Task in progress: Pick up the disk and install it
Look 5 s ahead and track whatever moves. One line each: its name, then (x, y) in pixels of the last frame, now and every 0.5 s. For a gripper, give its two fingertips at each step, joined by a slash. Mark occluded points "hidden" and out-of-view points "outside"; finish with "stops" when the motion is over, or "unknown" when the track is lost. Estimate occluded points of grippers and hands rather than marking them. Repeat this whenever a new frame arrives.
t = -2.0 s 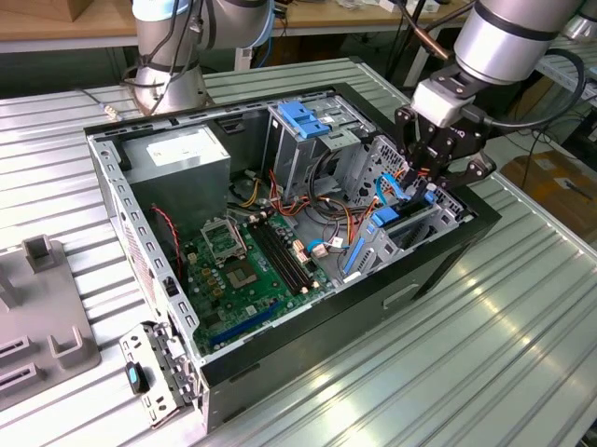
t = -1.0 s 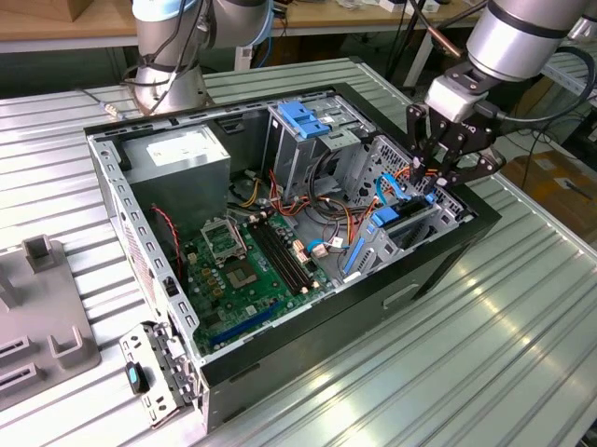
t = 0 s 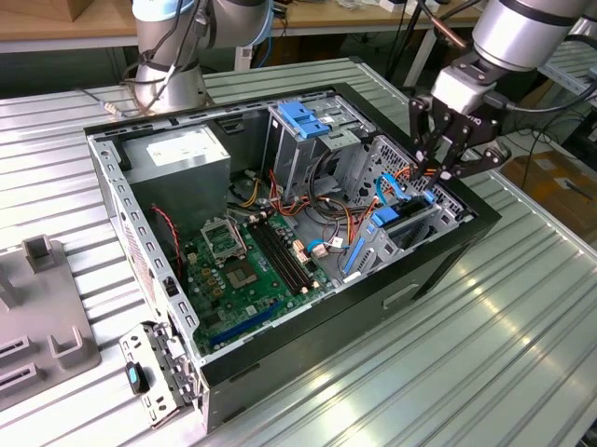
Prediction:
gripper: (422, 173)/(433, 182) (422, 172)/(434, 181) (422, 172)/(434, 181) (424, 171)/(435, 180) (425, 170)/(437, 178) (425, 170)/(437, 178) (425, 170)/(437, 178) (426, 169)/(437, 177) (428, 166)/(440, 175) (433, 164)/(446, 173) (436, 163)/(449, 171)

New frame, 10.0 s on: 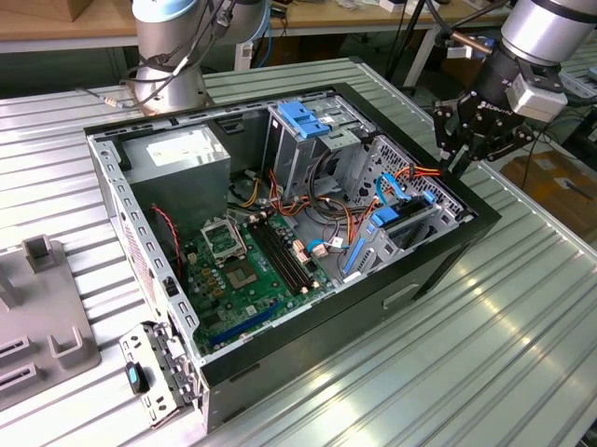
gripper: (442, 167)/(455, 171) (442, 167)/(455, 171) (446, 168)/(450, 170) (446, 168)/(450, 170) (446, 168)/(451, 169) (447, 167)/(451, 168) (446, 167)/(450, 169) (440, 170)/(445, 171) stops

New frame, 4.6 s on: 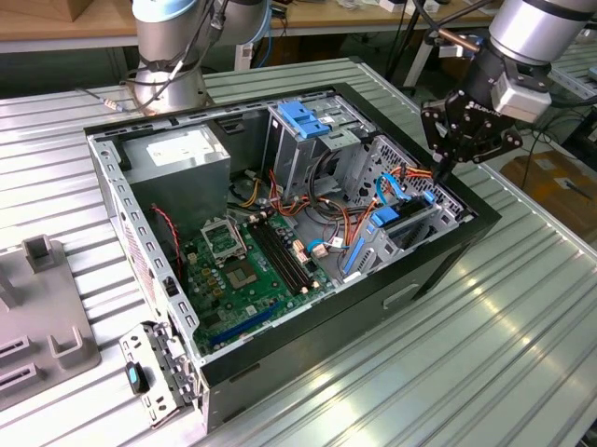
black power connector with colored wires: (437, 177) (437, 177) (437, 178) (437, 178) (437, 178) (437, 179) (436, 179) (432, 181) (428, 183) (425, 184) (423, 185)
gripper: (436, 171)/(441, 173) (437, 172)/(441, 173) (437, 172)/(442, 174) (437, 172)/(442, 174) (437, 172)/(441, 174) (437, 173)/(442, 175) (438, 173)/(442, 175) (437, 173)/(441, 176) (430, 176)/(434, 179) (426, 179)/(430, 182) (426, 180)/(429, 183)

